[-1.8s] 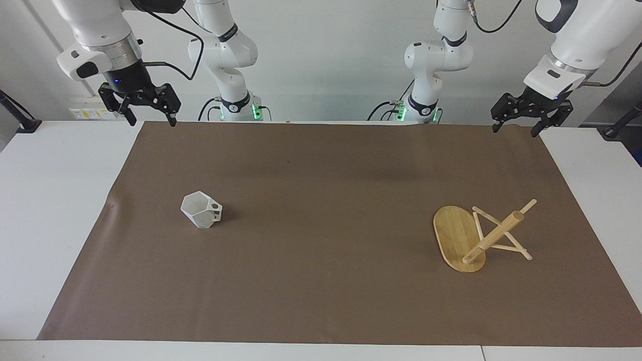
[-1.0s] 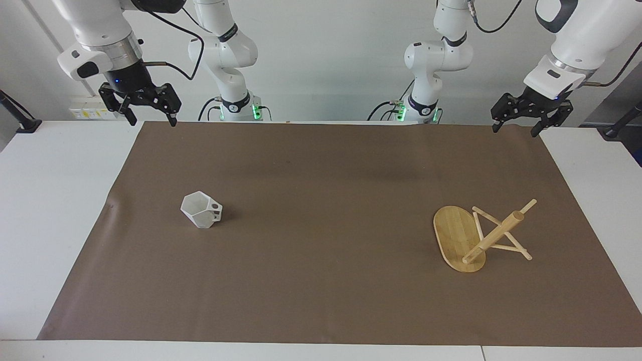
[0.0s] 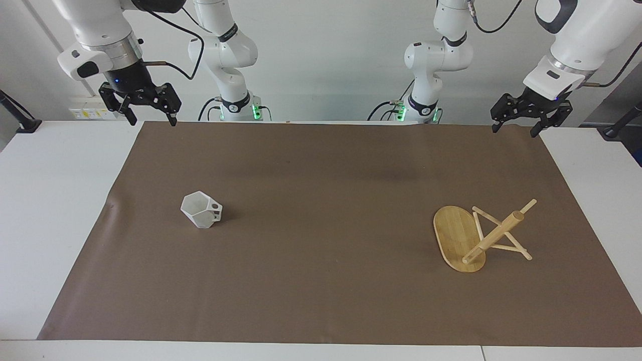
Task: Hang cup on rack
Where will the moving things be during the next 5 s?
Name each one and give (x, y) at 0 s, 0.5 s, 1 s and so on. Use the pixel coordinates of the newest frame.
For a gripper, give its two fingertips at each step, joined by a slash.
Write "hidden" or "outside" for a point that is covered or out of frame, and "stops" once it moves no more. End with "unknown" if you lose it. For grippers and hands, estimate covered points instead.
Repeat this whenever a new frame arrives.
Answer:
robot's right gripper: (135, 123)/(172, 123) (135, 123)/(172, 123) (143, 127)/(179, 126) (150, 151)/(183, 151) (157, 180)/(188, 181) (160, 203)/(190, 203) (162, 208)/(192, 207) (167, 207)/(195, 207) (168, 206)/(196, 207) (174, 207)/(194, 209) (182, 209)/(190, 209)

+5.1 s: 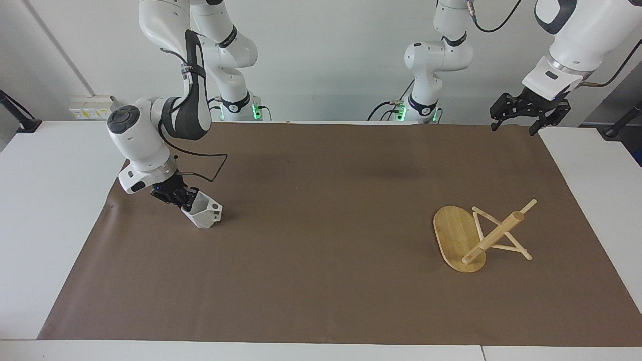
white hexagonal cup: (202, 210) (203, 210) (233, 200) (314, 168) (358, 139) (391, 118) (400, 110) (399, 107) stops
robot's left gripper: (496, 128)/(531, 132) (498, 129)/(532, 131) (493, 127)/(524, 124) (486, 117)/(509, 107) (482, 120)/(489, 104) (476, 128)/(467, 110) (468, 135)/(453, 115) (439, 136)/(427, 113) (429, 127)/(418, 104) (422, 128)/(411, 104) (428, 134)/(412, 109)
robot's right gripper: (184, 209)/(189, 209) (185, 209)/(186, 209) (216, 200)/(217, 200) (294, 173)/(295, 172) (342, 141)/(343, 140) (373, 127)/(373, 126) (379, 119)/(380, 118) (379, 117)/(380, 116) stops

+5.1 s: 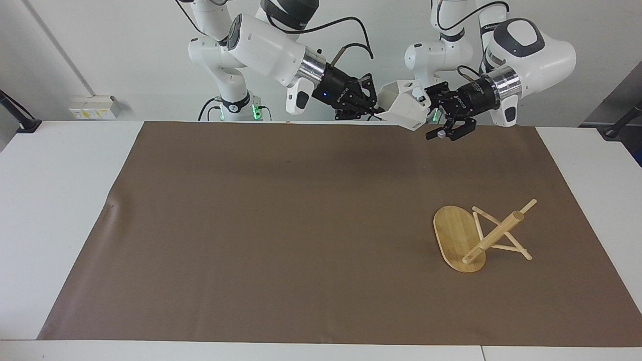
white hexagonal cup: (403, 105) (403, 105) (401, 105) (401, 105) (400, 109) (400, 110) (401, 113) (401, 117) (410, 131) (424, 162) (431, 183)
robot's left gripper: (428, 135)/(412, 109) (421, 131)/(406, 106) (413, 127)/(401, 108) (413, 127)/(402, 108) (415, 129)/(404, 110) (415, 130)/(404, 111) (416, 132)/(405, 114) (417, 136)/(407, 118) (429, 145)/(416, 126) (444, 165)/(425, 148) (449, 184)/(427, 170)
robot's right gripper: (382, 115)/(383, 115) (382, 115)/(383, 114) (380, 117)/(381, 116) (380, 117)/(381, 116) (378, 120)/(386, 111) (368, 127)/(384, 113) (356, 131)/(383, 109) (333, 139)/(360, 118) (240, 167)/(272, 160) (167, 170)/(201, 170) (155, 156)/(188, 158)

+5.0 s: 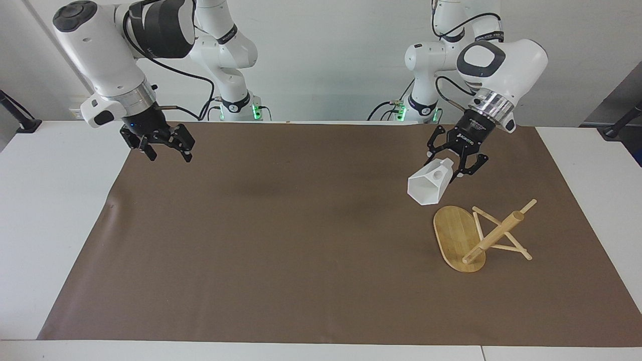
white hexagonal cup: (430, 182) (434, 202) (440, 206) (448, 211) (458, 215) (462, 218) (469, 220) (475, 222) (478, 223) stops
robot's left gripper: (449, 182)/(427, 168) (451, 200)/(429, 187) (456, 205)/(434, 193) (465, 208)/(442, 197) (472, 211)/(449, 201) (473, 213)/(450, 204) (477, 214)/(454, 206) (481, 215)/(459, 208) (483, 216)/(461, 210) stops
robot's right gripper: (155, 158)/(188, 159) (147, 139)/(180, 141) (144, 133)/(178, 136) (150, 133)/(184, 136) (146, 134)/(182, 135) (145, 133)/(181, 135) (140, 133)/(175, 135) stops

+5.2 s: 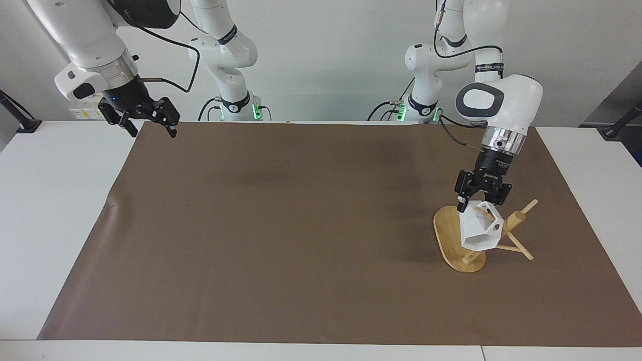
robot's left gripper: (484, 217)/(463, 212) (492, 216)/(465, 209) (491, 212)/(460, 202) (488, 193)/(454, 181) (485, 183)/(455, 165) (477, 174)/(467, 155) (484, 164)/(494, 152) (487, 156)/(513, 150) (482, 141)/(516, 139) (484, 136)/(519, 135) (491, 128)/(526, 128)

